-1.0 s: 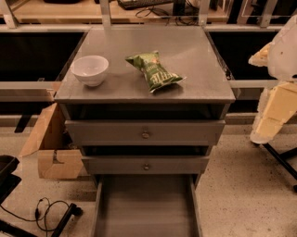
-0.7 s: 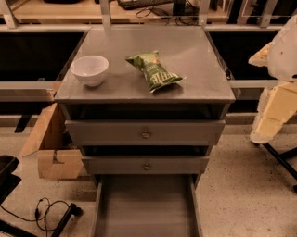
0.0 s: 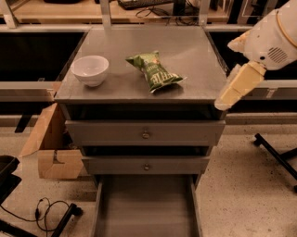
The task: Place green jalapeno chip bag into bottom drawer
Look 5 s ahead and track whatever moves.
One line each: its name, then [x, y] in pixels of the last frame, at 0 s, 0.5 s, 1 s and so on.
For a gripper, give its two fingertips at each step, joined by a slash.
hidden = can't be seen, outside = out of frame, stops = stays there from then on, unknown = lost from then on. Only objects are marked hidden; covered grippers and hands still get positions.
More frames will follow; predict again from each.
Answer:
green jalapeno chip bag: [154, 71] [154, 71] [154, 71] [154, 71] [153, 70] [152, 70] [163, 70] [179, 72] [196, 73] [211, 122] [216, 152]
robot gripper: [220, 106]/[229, 45] [185, 89]/[203, 41] [165, 81]/[186, 41] [151, 76]/[172, 44] [143, 74]/[157, 52] [145, 71]/[152, 57] [157, 71]/[162, 59] [173, 72]/[178, 59] [189, 73]/[194, 58] [205, 122]/[212, 108] [211, 151]/[217, 140]

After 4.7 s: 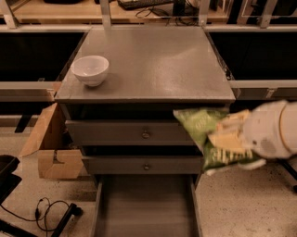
green jalapeno chip bag: [216, 138] [216, 159] [215, 180] [198, 188] [174, 199] [157, 206] [146, 211] [139, 215] [140, 219] [142, 224] [142, 224]
robot gripper: [211, 138]/[218, 125] [211, 158]/[217, 147] [211, 177]/[216, 170] [195, 187]/[200, 179] [171, 198]/[175, 191] [154, 204]/[158, 198] [144, 209]/[148, 203] [136, 212]/[140, 206] [133, 213]/[140, 206] [128, 215]/[145, 204] [128, 218]/[150, 204]

